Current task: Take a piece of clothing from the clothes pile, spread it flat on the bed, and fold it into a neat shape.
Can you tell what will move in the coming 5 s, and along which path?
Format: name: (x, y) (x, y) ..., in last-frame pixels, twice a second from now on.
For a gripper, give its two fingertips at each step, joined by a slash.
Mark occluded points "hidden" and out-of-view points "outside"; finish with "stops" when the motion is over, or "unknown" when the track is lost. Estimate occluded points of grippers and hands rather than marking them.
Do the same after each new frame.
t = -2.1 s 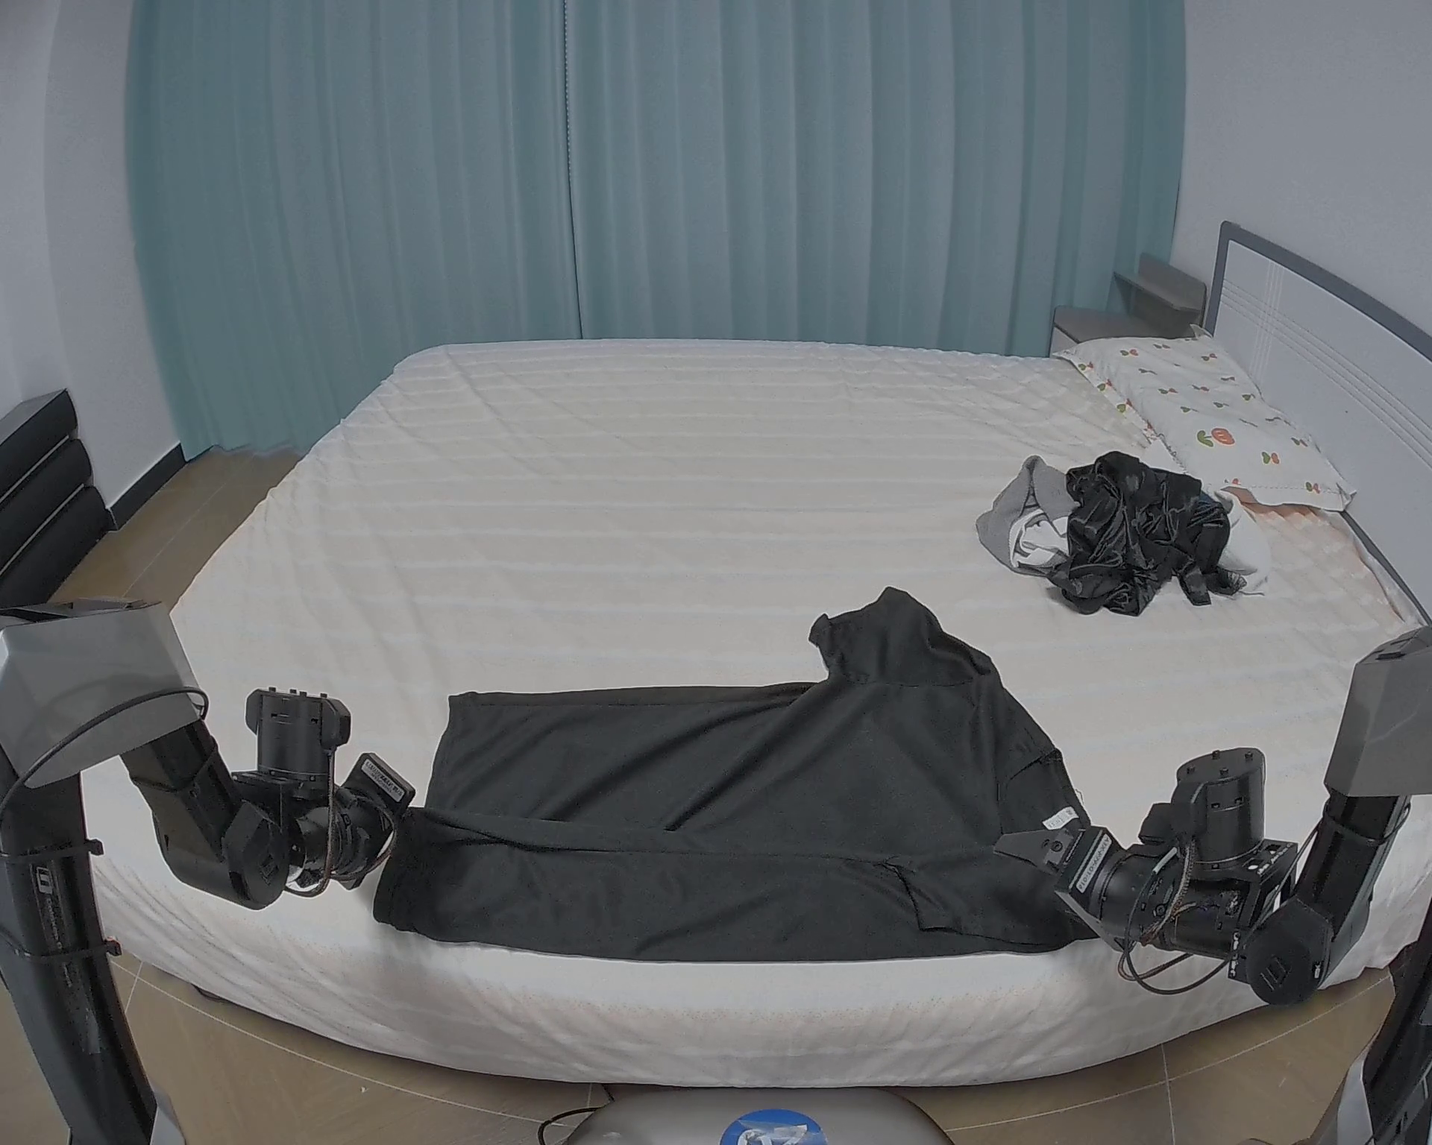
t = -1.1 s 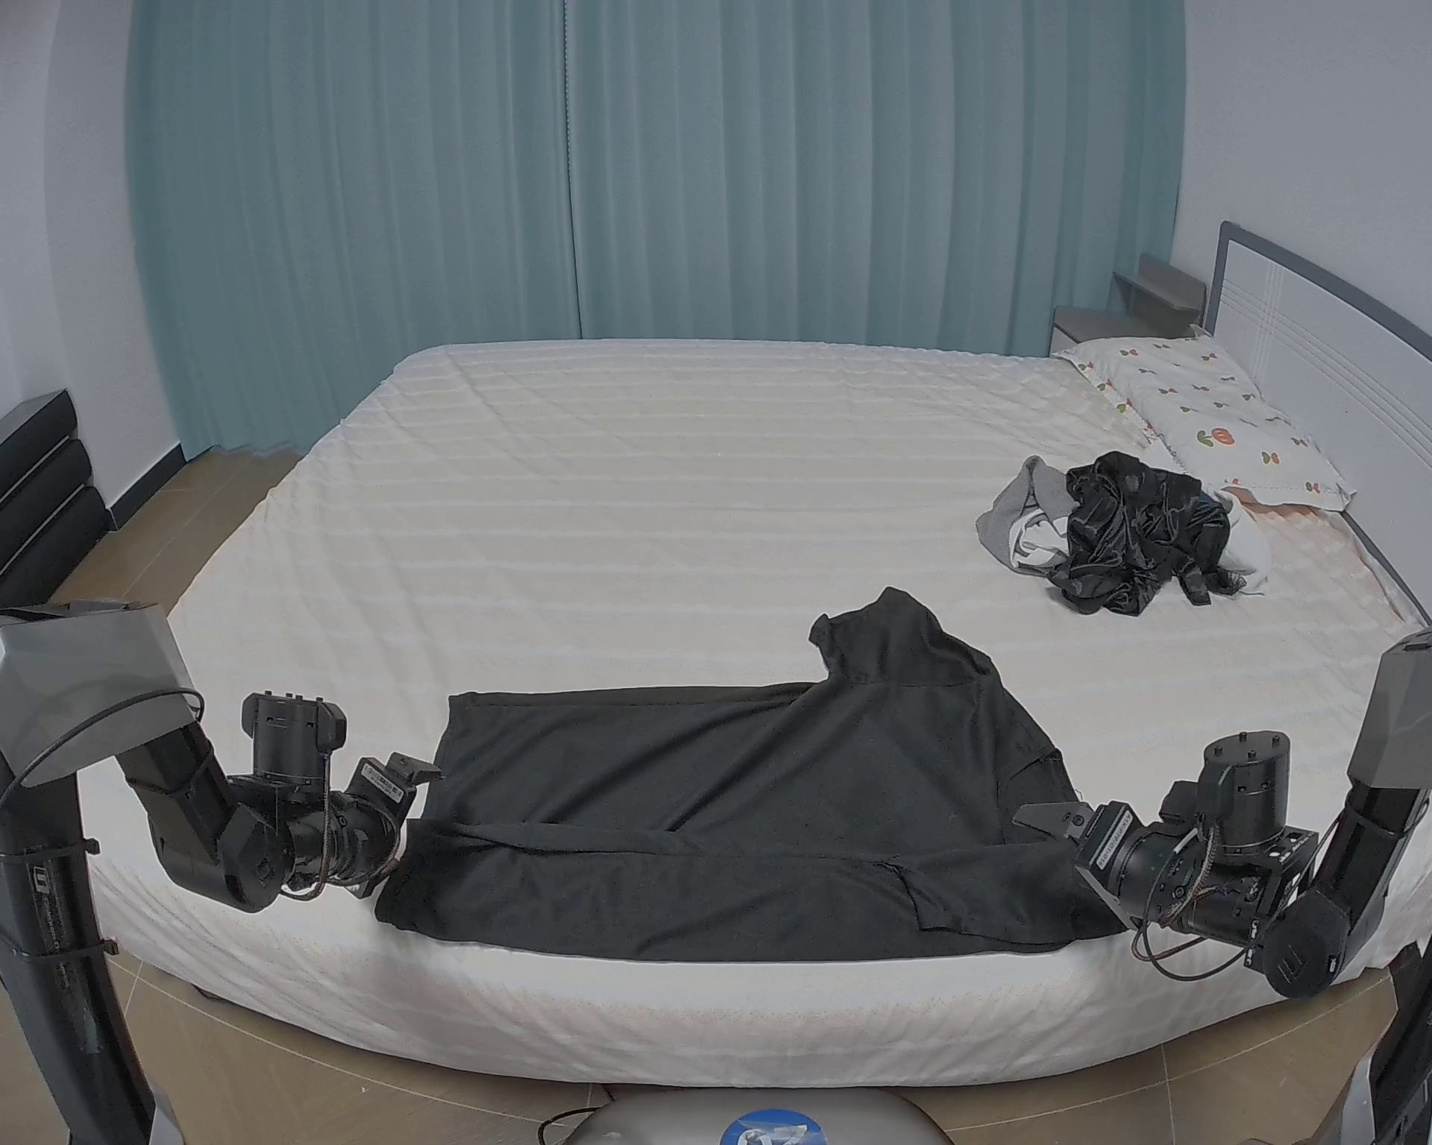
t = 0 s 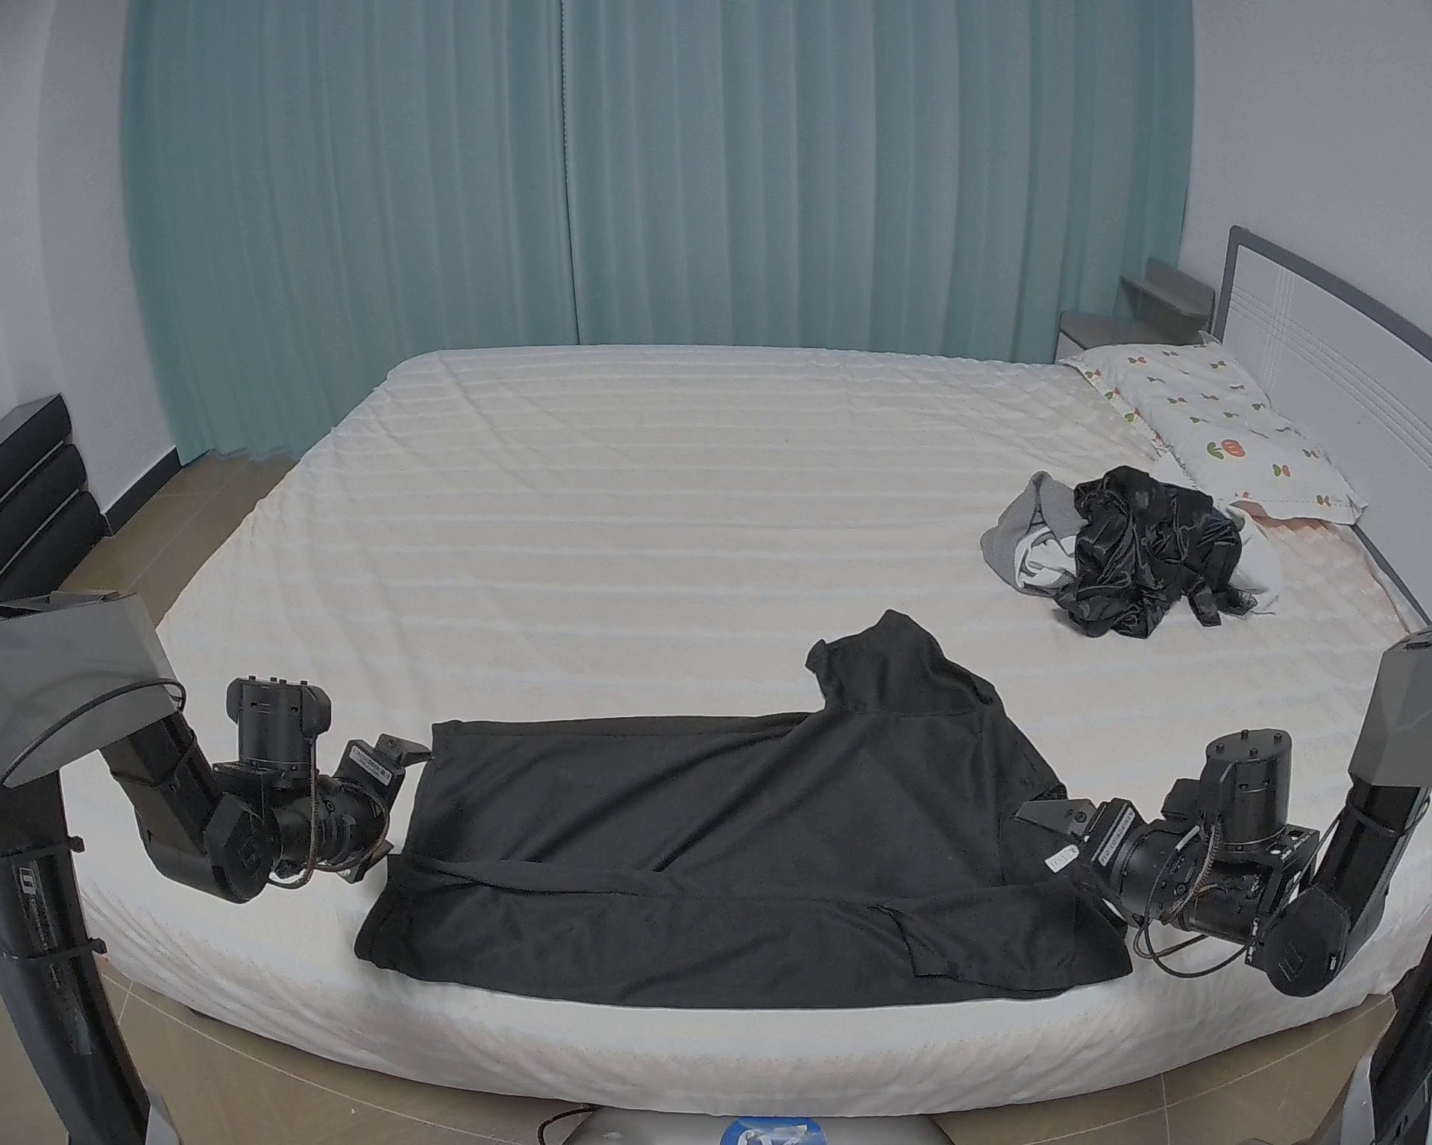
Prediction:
robot's left gripper: (390, 838)/(428, 752) (376, 793)/(412, 705) (382, 715)/(437, 650) (412, 722)/(475, 682) (413, 735)/(477, 696) (426, 732)/(464, 708) (428, 715)/(431, 712) stops
robot's right gripper: (1030, 803)/(1083, 866) (1029, 805)/(1083, 868) (1029, 808)/(1082, 870) (1021, 820)/(1077, 879) (1017, 826)/(1074, 884) (1015, 827)/(1072, 884) (1018, 791)/(1075, 845) (984, 711)/(1054, 750) (939, 657)/(1013, 687) (962, 675)/(988, 685) (991, 666)/(995, 668)

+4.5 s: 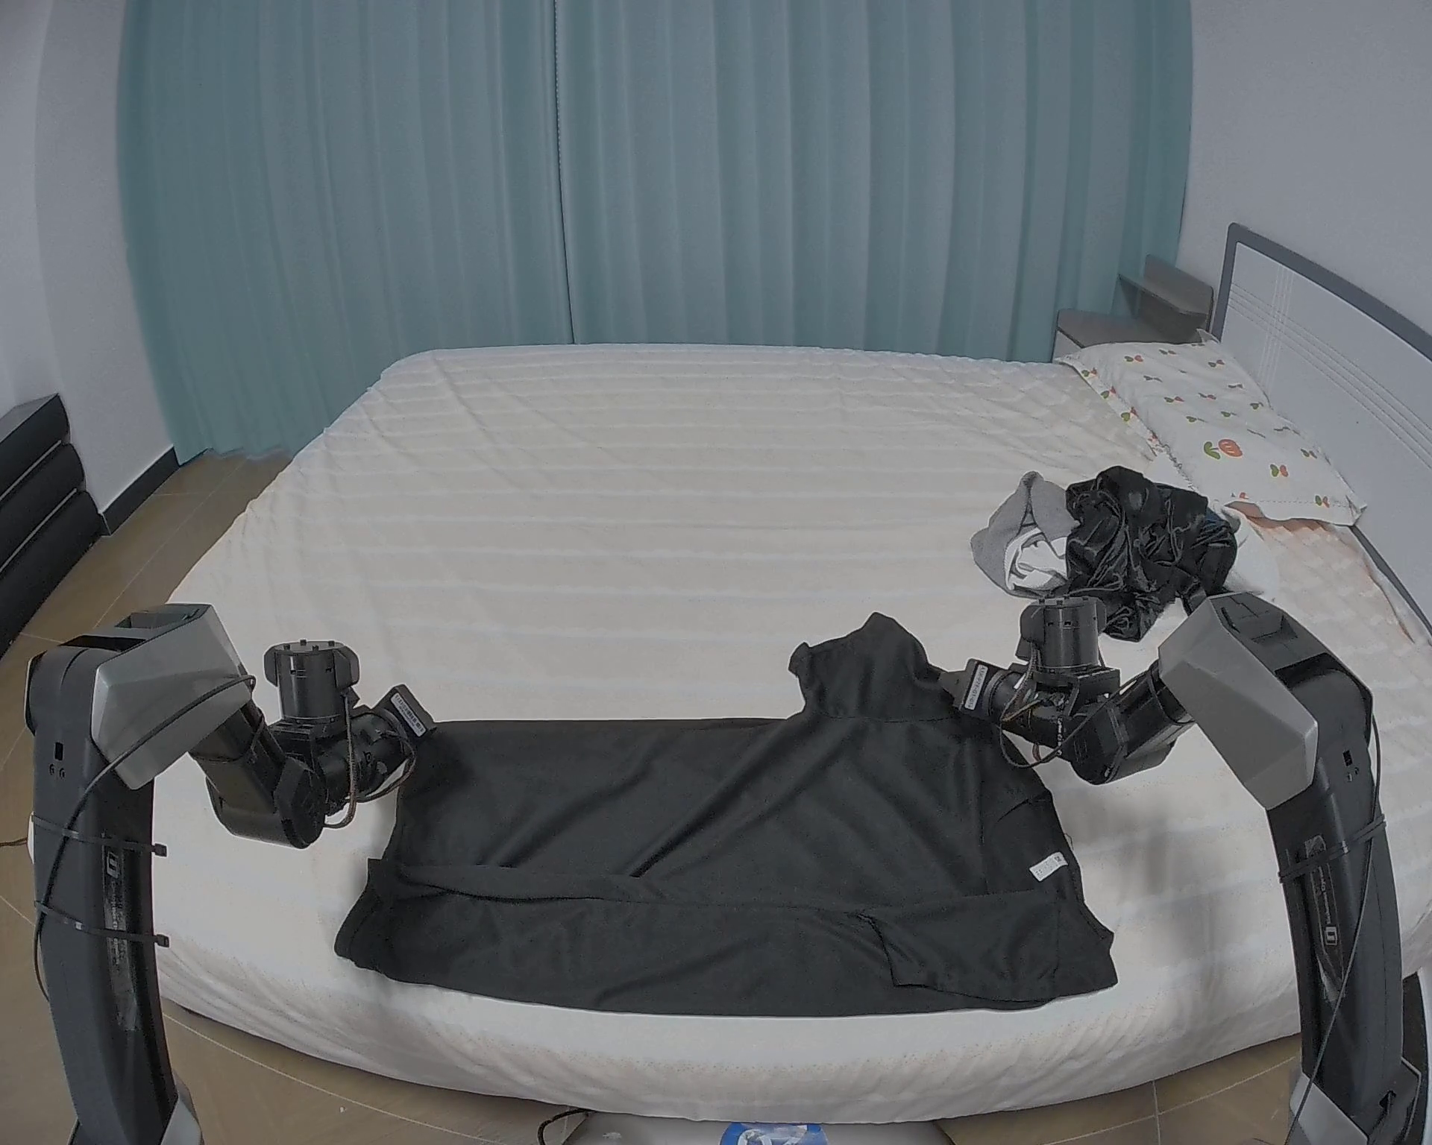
black T-shirt: (745, 856) (745, 854) (736, 844) (727, 840) (726, 843) (727, 851) (728, 861) (730, 873) (734, 887) (736, 896) (736, 901)
robot's left gripper: (423, 720)/(427, 717) (421, 713)/(424, 710) (401, 690)/(404, 687) (385, 672)/(389, 668) (391, 679)/(394, 675) (385, 694)/(389, 691) (384, 717)/(388, 715) (385, 737)/(389, 736) (367, 779)/(371, 778) (370, 824)/(374, 824) (374, 845)/(378, 845)
robot's right gripper: (962, 675)/(988, 685) (991, 666)/(995, 668) (1006, 643)/(1010, 645) (1003, 651)/(1006, 653) (1011, 664)/(1015, 666) (1023, 679)/(1026, 681) (1031, 706)/(1035, 707) (1042, 738)/(1046, 739) (1049, 785)/(1053, 786) (1050, 833)/(1055, 833) (1047, 855)/(1052, 855)

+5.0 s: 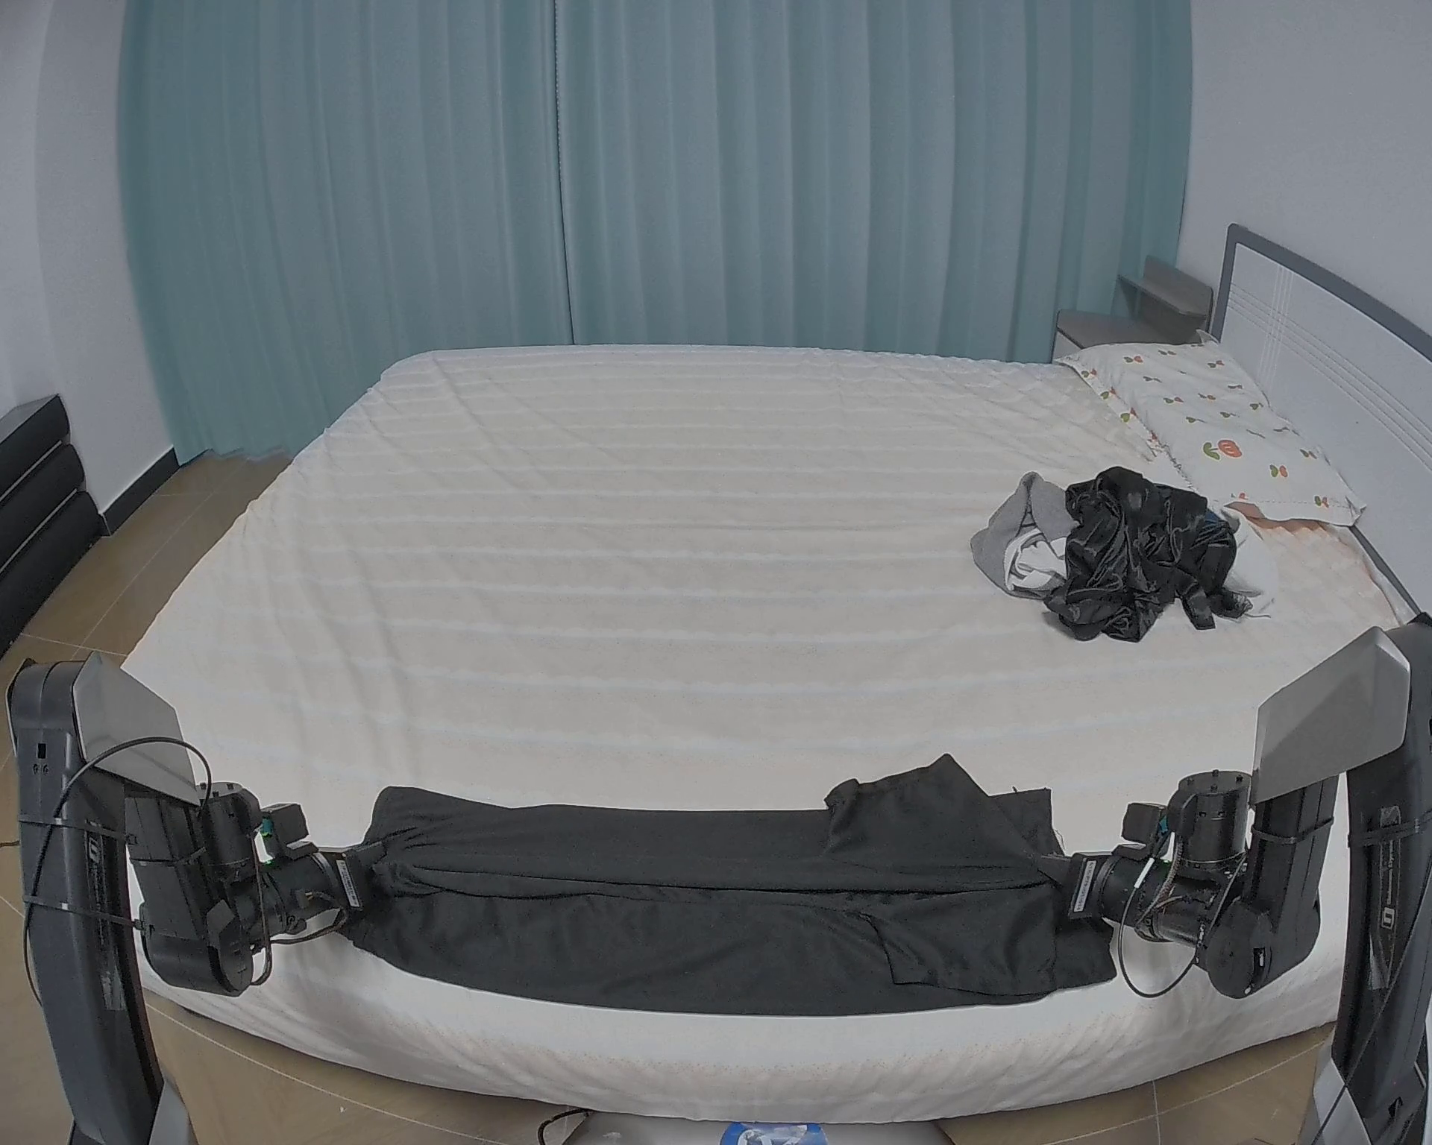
robot's left gripper: (374, 845)/(378, 845) (361, 847)/(392, 847) (308, 821)/(371, 810) (325, 778)/(380, 740) (361, 783)/(413, 730) (376, 793)/(431, 741) (392, 775)/(395, 772) (391, 778)/(394, 775) (388, 770)/(391, 767) (386, 761)/(388, 758) (387, 749)/(390, 746)
robot's right gripper: (1047, 855)/(1052, 855) (1023, 856)/(1069, 856) (1029, 811)/(1095, 828) (1027, 766)/(1084, 800) (1015, 733)/(1059, 786) (1019, 744)/(1062, 797) (1014, 749)/(1058, 801) (1031, 779)/(1037, 785) (1051, 764)/(1053, 767) (1070, 756)/(1072, 759) (1072, 753)/(1074, 756)

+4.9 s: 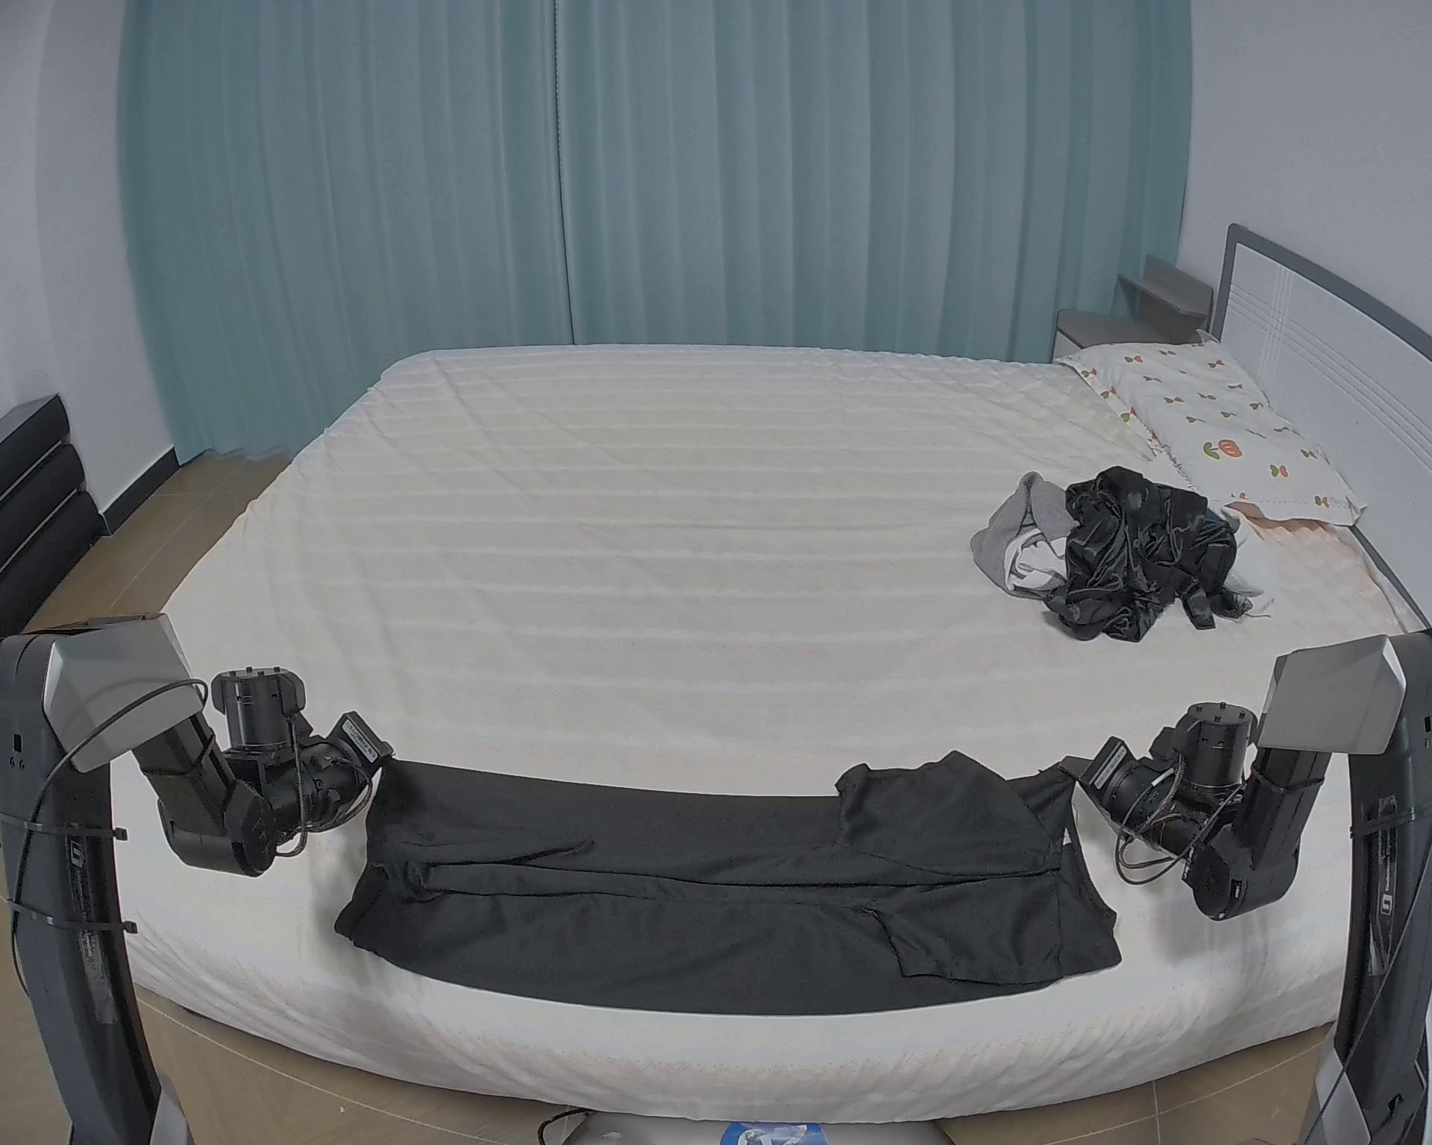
robot's left gripper: (386, 749)/(389, 746) (390, 747)/(392, 744) (391, 751)/(397, 743) (372, 778)/(420, 719) stops
robot's right gripper: (1072, 754)/(1074, 757) (1074, 748)/(1076, 751) (1070, 756)/(1073, 760) (1056, 721)/(1095, 772) (1000, 737)/(1047, 777) (995, 786)/(1017, 799) (1023, 815)/(1026, 816) (1032, 844)/(1035, 845) (1002, 838)/(1061, 854) (986, 798)/(1039, 825) (1008, 779)/(1064, 809)

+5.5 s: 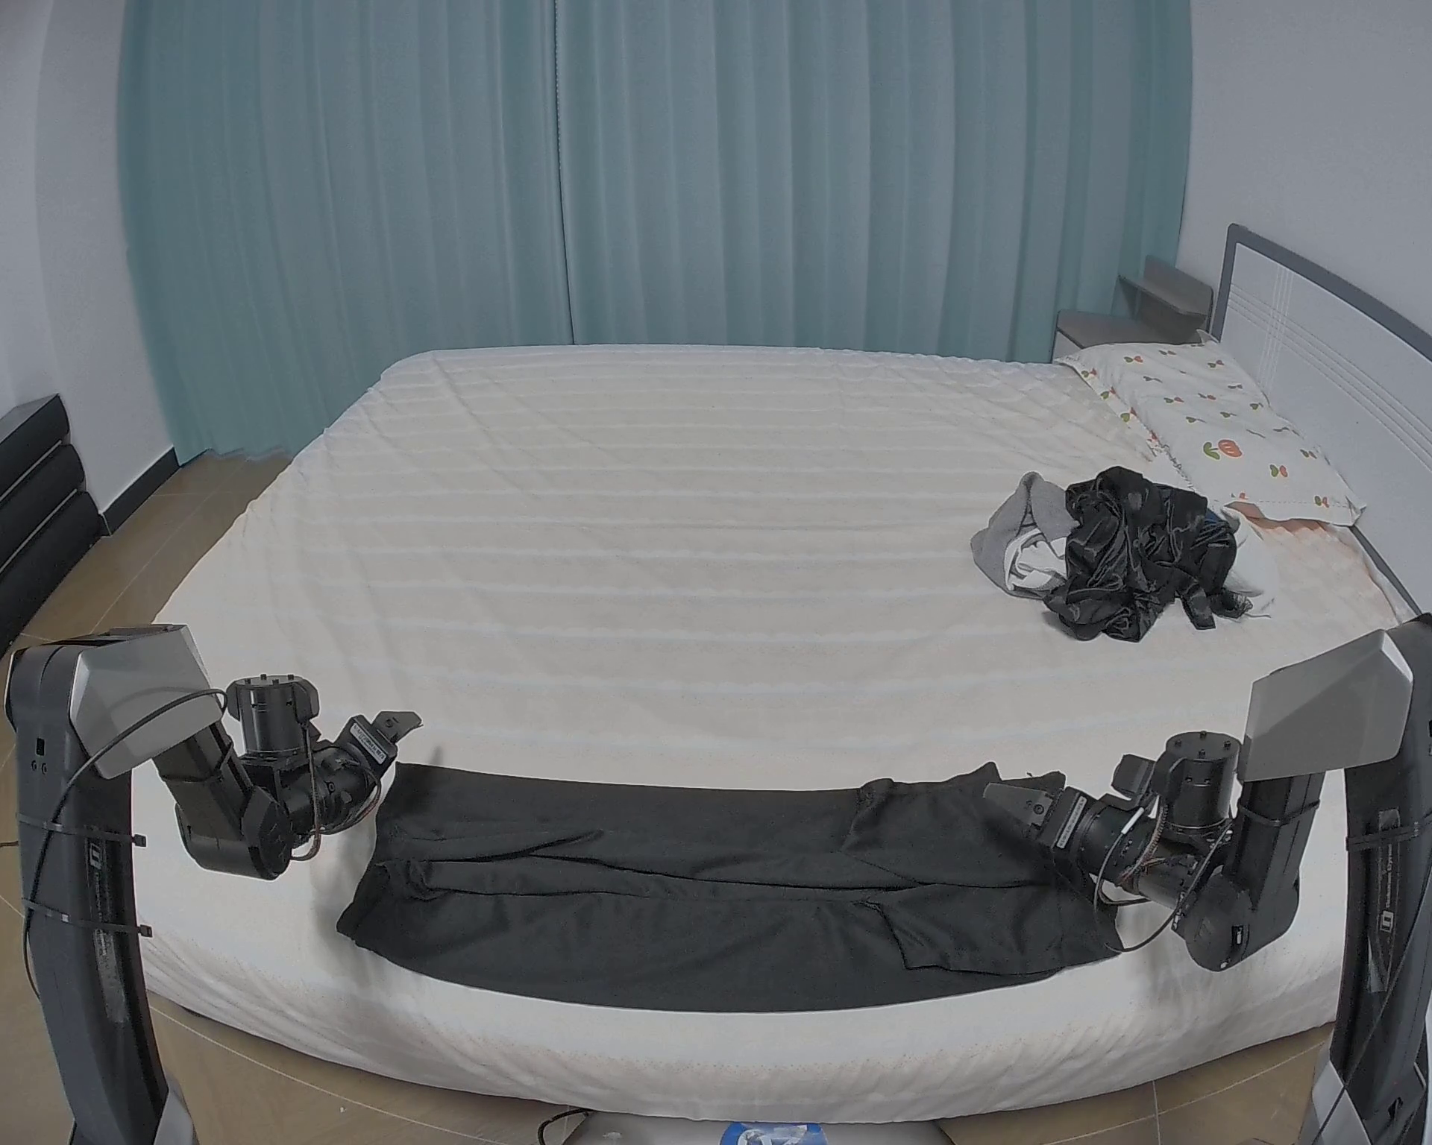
robot's left gripper: (371, 781)/(416, 719) (371, 781)/(416, 719) (369, 783)/(413, 720) (338, 753)/(379, 684) (361, 839)/(412, 770) (371, 872)/(440, 827) (373, 891)/(448, 855) (402, 863)/(414, 857) (383, 845)/(386, 843) (367, 854)/(407, 824) (350, 867)/(404, 812)
robot's right gripper: (990, 785)/(1046, 813) (1014, 826)/(1017, 828) (1004, 817)/(1037, 833) (1037, 760)/(1093, 795) (1057, 782)/(1099, 841) (1054, 794)/(1100, 849) (1053, 808)/(1101, 861) (1052, 812)/(1100, 865) (1050, 817)/(1100, 869) (1048, 826)/(1100, 876) (1057, 841)/(1112, 886)

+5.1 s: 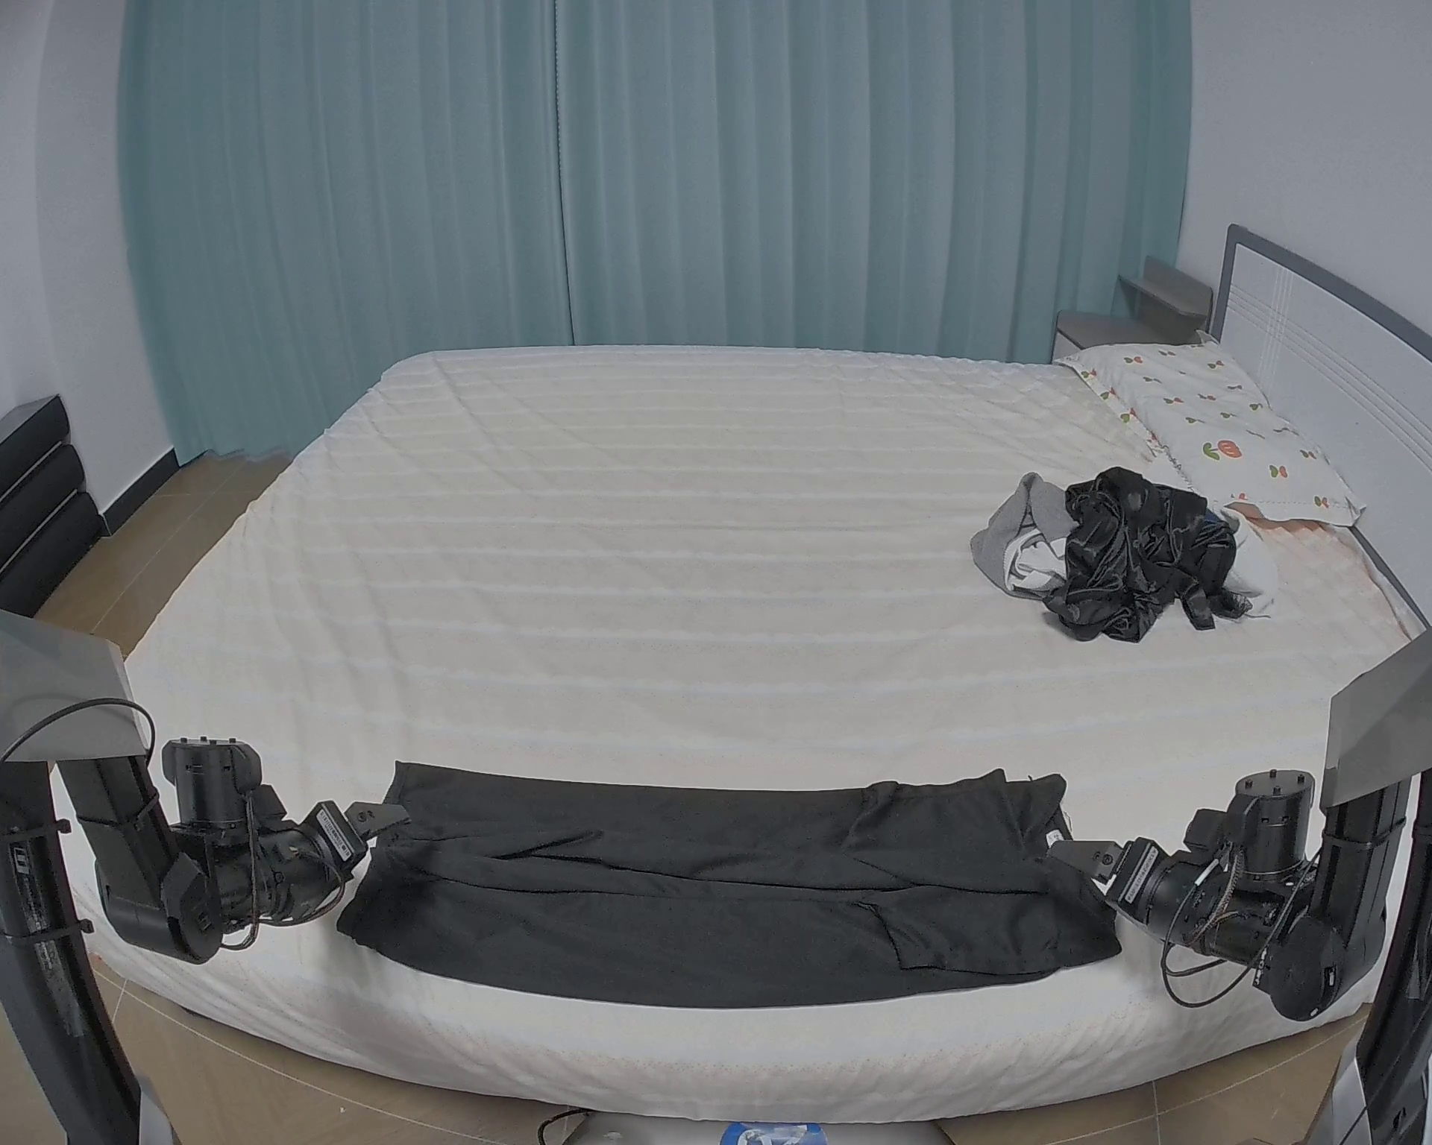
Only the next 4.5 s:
black T-shirt: (734, 890) (733, 871) (732, 839) (732, 818) (732, 818) (732, 818) (732, 819) (732, 820) (731, 829) (730, 852)
robot's left gripper: (350, 875)/(404, 819) (341, 904)/(400, 855) (350, 896)/(407, 840) (375, 860)/(404, 832) (374, 850)/(377, 847) (373, 846)/(376, 843) (366, 848)/(369, 845) (357, 853)/(365, 844) (327, 859)/(385, 797) (327, 824)/(380, 758)
robot's right gripper: (1058, 842)/(1113, 886) (1052, 855)/(1102, 903) (1044, 862)/(1096, 909) (1033, 870)/(1086, 916) (1022, 852)/(1077, 905) (1009, 839)/(1057, 885) (1040, 868)/(1043, 871) (1043, 869)/(1046, 872) (1053, 791)/(1108, 848) (1098, 742)/(1148, 804)

